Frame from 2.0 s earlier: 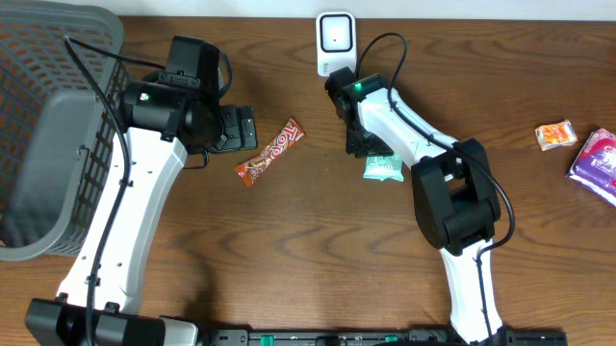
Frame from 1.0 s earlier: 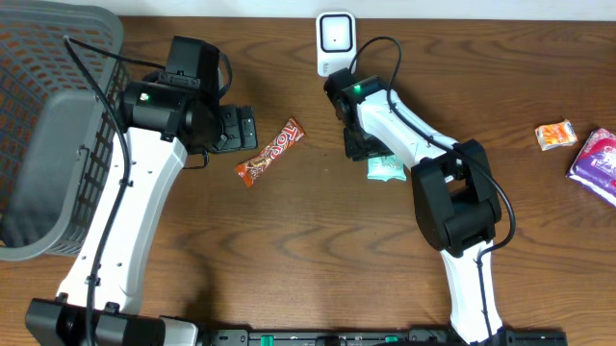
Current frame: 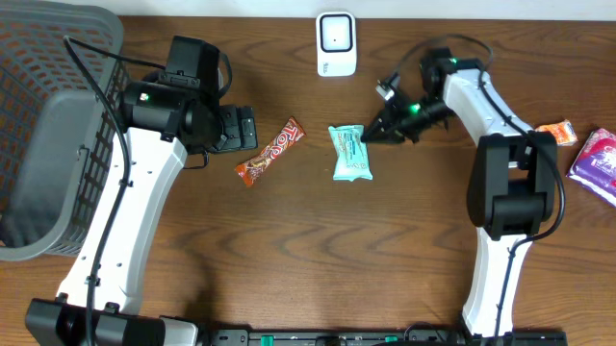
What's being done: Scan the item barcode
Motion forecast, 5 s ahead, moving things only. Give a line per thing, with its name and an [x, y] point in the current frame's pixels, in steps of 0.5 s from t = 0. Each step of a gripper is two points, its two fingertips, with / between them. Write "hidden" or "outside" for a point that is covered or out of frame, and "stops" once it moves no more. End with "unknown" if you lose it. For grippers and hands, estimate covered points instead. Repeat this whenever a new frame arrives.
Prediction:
mint green packet: [350, 153] [350, 153] [348, 149] [347, 146] [353, 147] [371, 155] [378, 159] [378, 159] [389, 155] [412, 151] [405, 158]
right gripper: [362, 138]/[367, 141] [343, 142]/[362, 145] [341, 143]/[358, 145] [340, 144]/[354, 145] [351, 146]/[364, 150] [383, 149]/[394, 161] [392, 142]/[414, 154] [379, 146]/[398, 154] [386, 150]/[395, 154] [390, 152]/[406, 151] [370, 164]/[394, 159]

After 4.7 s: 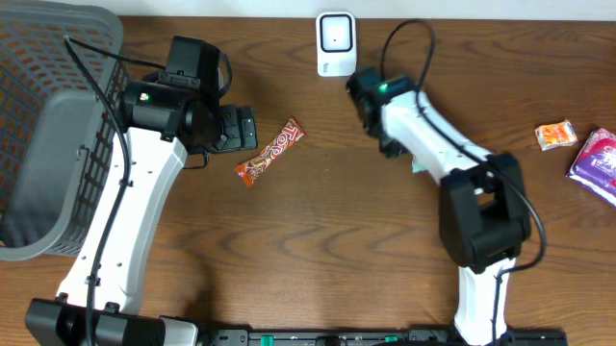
mint green packet: [423, 150] [393, 163] [385, 162] [385, 163] [375, 155] [362, 144] [360, 142] [374, 153] [381, 160] [380, 160] [359, 123]
right gripper: [387, 155]/[408, 152] [358, 171]/[384, 163] [338, 165]/[375, 155] [355, 164]/[375, 160] [357, 156]/[369, 155] [352, 144]/[360, 146] [356, 138]/[368, 144] [375, 142]/[399, 153] [380, 150]/[404, 162] [380, 160]/[389, 164] [367, 121]/[372, 125]

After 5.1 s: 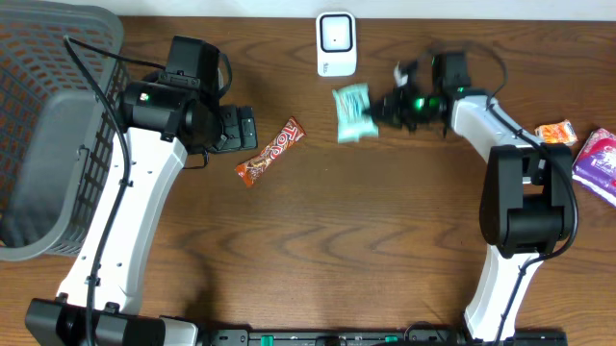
mint green packet: [354, 113] [342, 106] [333, 103] [329, 105] [330, 73] [336, 35] [337, 24] [363, 19] [485, 61] [549, 123] [549, 121]
right gripper: [363, 111]/[369, 115] [354, 84]/[368, 96] [344, 76]/[360, 90] [331, 97]/[340, 104] [329, 72]/[334, 77] [337, 34]/[341, 40] [337, 22]/[341, 29] [369, 13]/[374, 20] [491, 51]/[500, 59] [535, 89]/[560, 107] [436, 78]/[465, 96]

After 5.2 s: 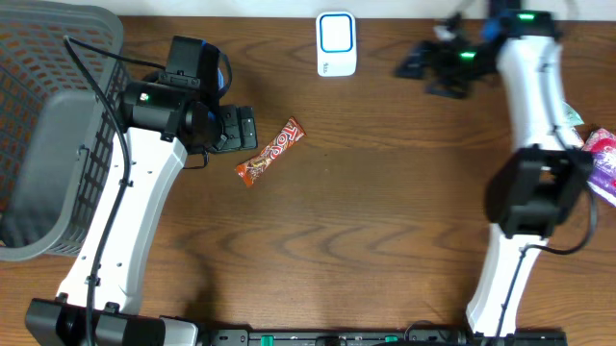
red-orange candy bar: [270, 152] [270, 152] [270, 152] [270, 152] [285, 161] [347, 185] [351, 184] [354, 182] [357, 181] [350, 165] [349, 151]
right gripper: [396, 73]/[427, 91] [273, 103]/[304, 114] [258, 123]/[292, 142] [267, 148]/[295, 164] [278, 160]/[289, 166] [350, 179]/[359, 181] [354, 178]/[364, 181] [357, 177]/[370, 181] [360, 176]/[375, 181] [349, 161]/[360, 165] [351, 146]/[357, 149]

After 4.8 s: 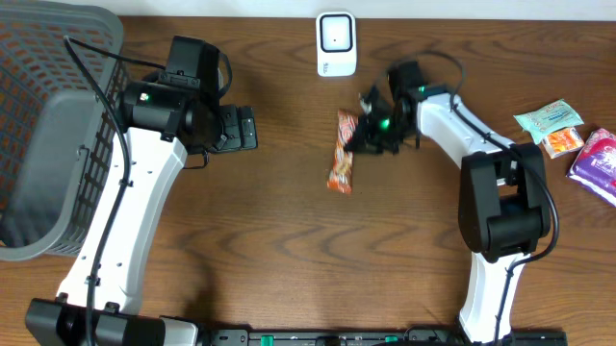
red-orange candy bar: [344, 152] [358, 150] [370, 161] [360, 158] [350, 111] [342, 50] [343, 35] [338, 41] [332, 47] [360, 52] [404, 61]
right gripper: [346, 147]/[351, 150] [359, 145]/[367, 148] [355, 161]/[391, 168] [359, 158]/[366, 161] [346, 111]/[353, 114] [335, 52]/[340, 57] [338, 36]/[342, 41] [332, 41]/[336, 47] [326, 46]/[330, 52] [355, 52]/[360, 57] [401, 60]/[407, 65]

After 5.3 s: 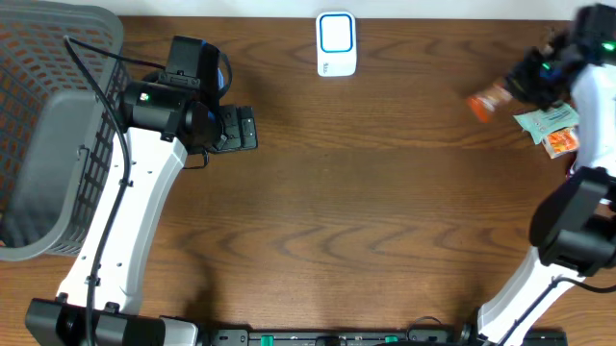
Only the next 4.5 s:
red-orange candy bar: [508, 86] [536, 135] [545, 156] stops
right gripper: [503, 83]/[509, 88] [542, 107]/[563, 122] [553, 117]/[585, 137] [501, 157]/[518, 174] [444, 227]/[451, 246] [434, 241]/[443, 261] [434, 244]/[444, 265] [430, 241]/[441, 273] [425, 235]/[437, 281] [429, 220]/[436, 270]

